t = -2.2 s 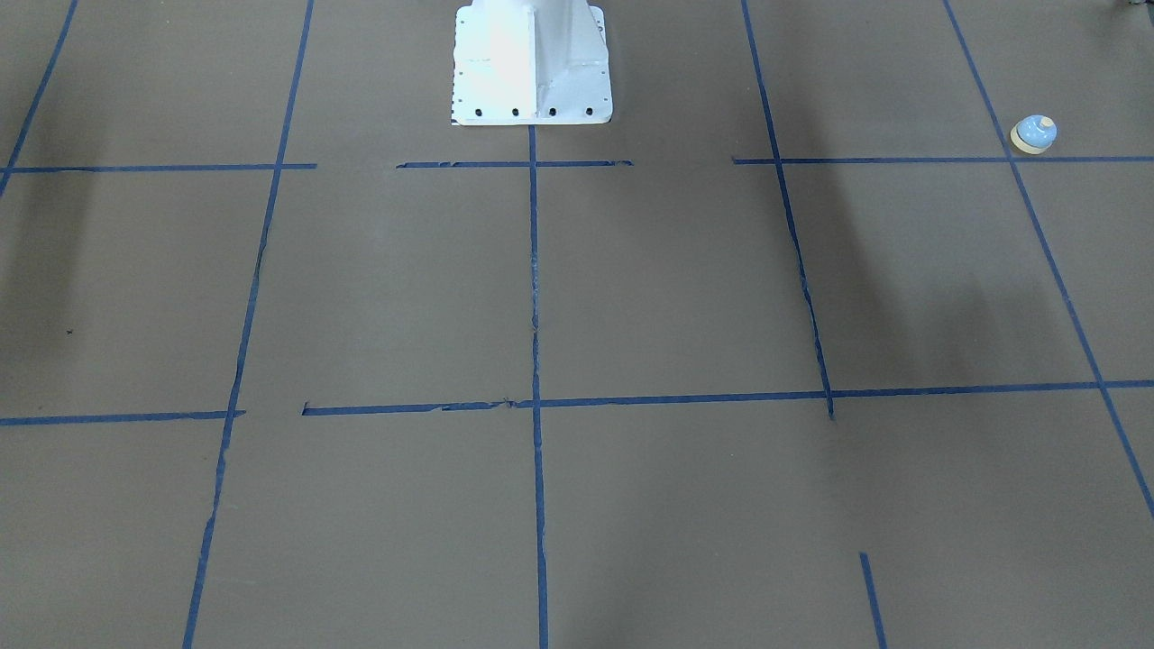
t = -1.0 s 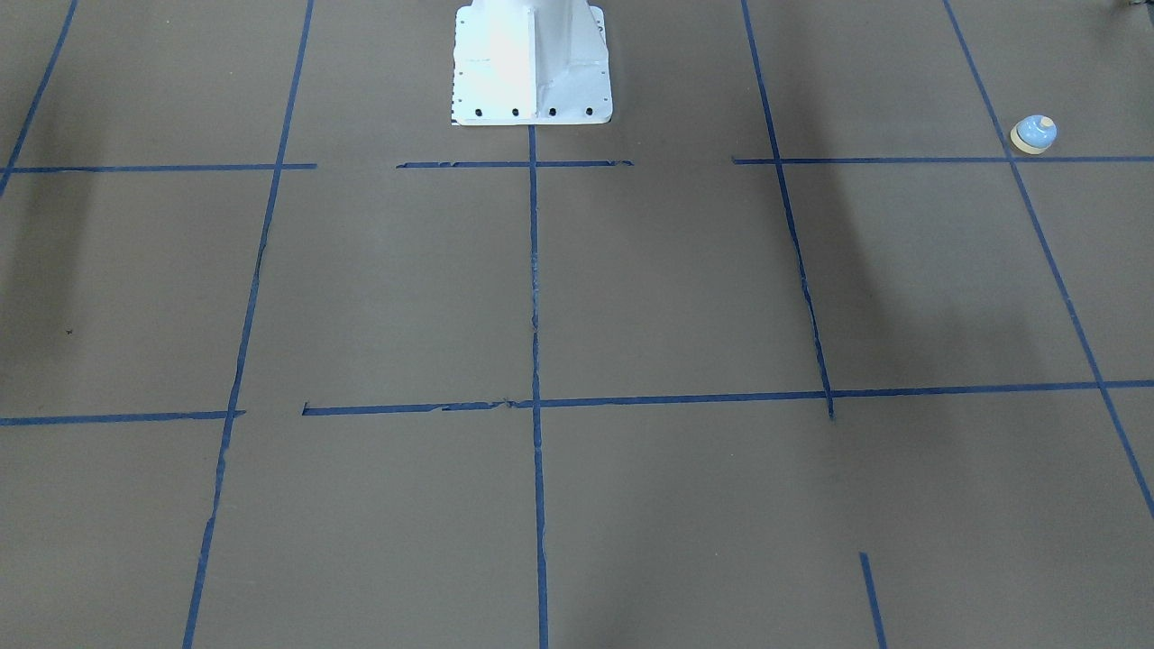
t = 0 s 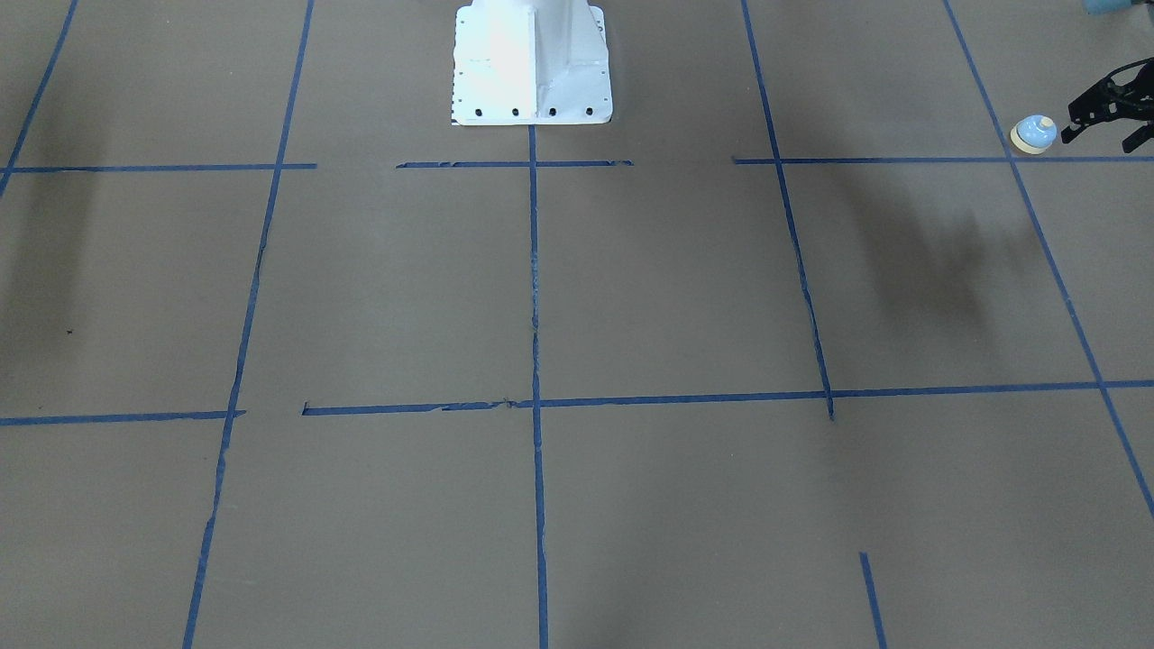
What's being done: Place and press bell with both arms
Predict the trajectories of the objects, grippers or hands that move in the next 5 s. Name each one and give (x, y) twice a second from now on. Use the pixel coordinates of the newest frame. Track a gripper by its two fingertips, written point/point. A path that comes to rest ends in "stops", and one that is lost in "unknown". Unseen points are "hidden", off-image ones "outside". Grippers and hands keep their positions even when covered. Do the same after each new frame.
light blue bell: (1033, 133) (1033, 133) (1033, 133) (1033, 136) (1033, 139) (1033, 143) (1017, 171) (993, 212) (879, 257) (747, 297) (669, 324)
robot's left gripper: (1121, 151)/(1065, 142) (1087, 149)/(1034, 138) (1067, 143)/(1017, 131) (1060, 139)/(1010, 126) (1051, 140)/(1016, 131) (1051, 151)/(1015, 141) (1056, 163)/(1016, 156) (1019, 205)/(979, 201) (926, 257)/(881, 255) (725, 299)/(678, 306) (592, 359)/(548, 371)

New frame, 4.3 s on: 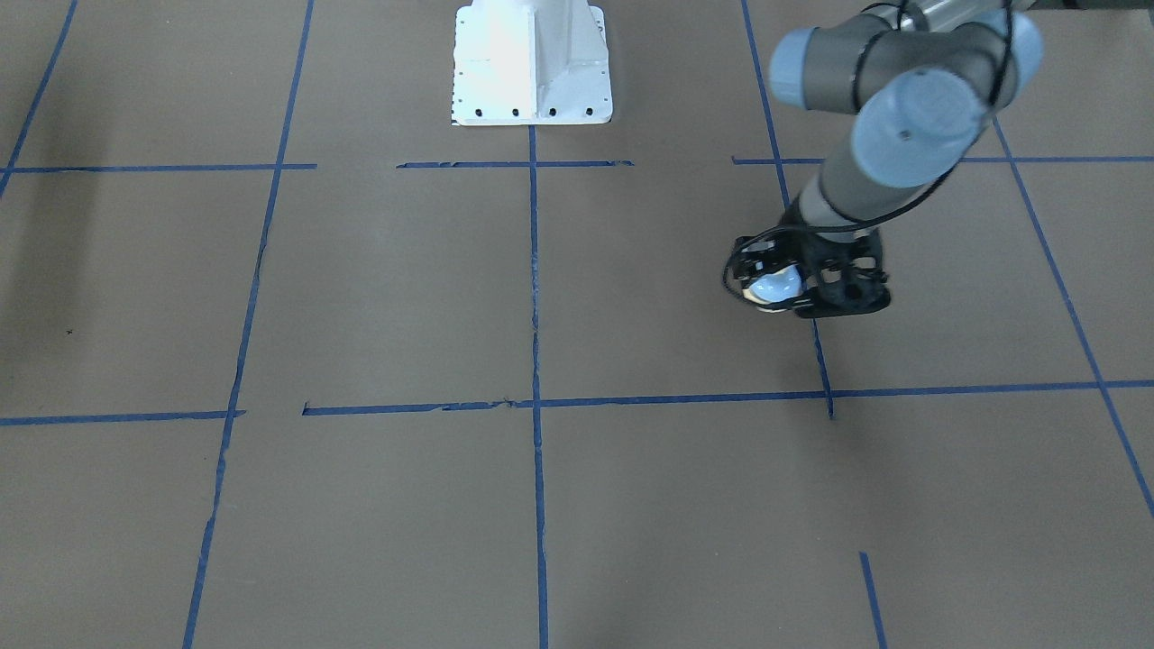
light blue bell: (774, 288) (695, 315) (617, 342) (539, 370) stops
robot's left gripper: (792, 281)/(746, 284) (626, 345)/(581, 356) (563, 360)/(521, 372) (562, 352)/(501, 367) (594, 348)/(525, 359) (771, 332)/(700, 330) (954, 273)/(882, 267) (1146, 246)/(1069, 240) outside outside outside
robot's right gripper: outside outside outside outside outside outside (187, 277)/(109, 287) (408, 275)/(335, 279) (545, 295)/(480, 295) (569, 348)/(534, 349) (543, 364)/(536, 365)

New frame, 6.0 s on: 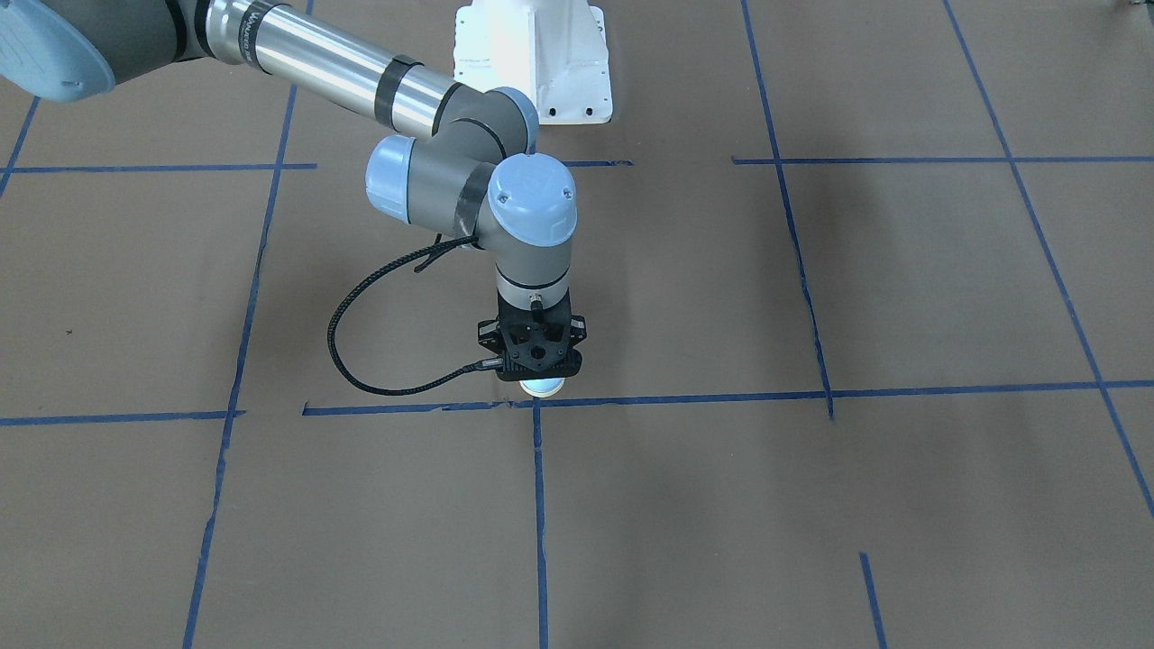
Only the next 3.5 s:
robot's right gripper: (533, 368)/(526, 369) (542, 368)/(534, 369) (528, 382)/(497, 384) (382, 402)/(301, 411) (96, 341)/(2, 365) outside outside outside

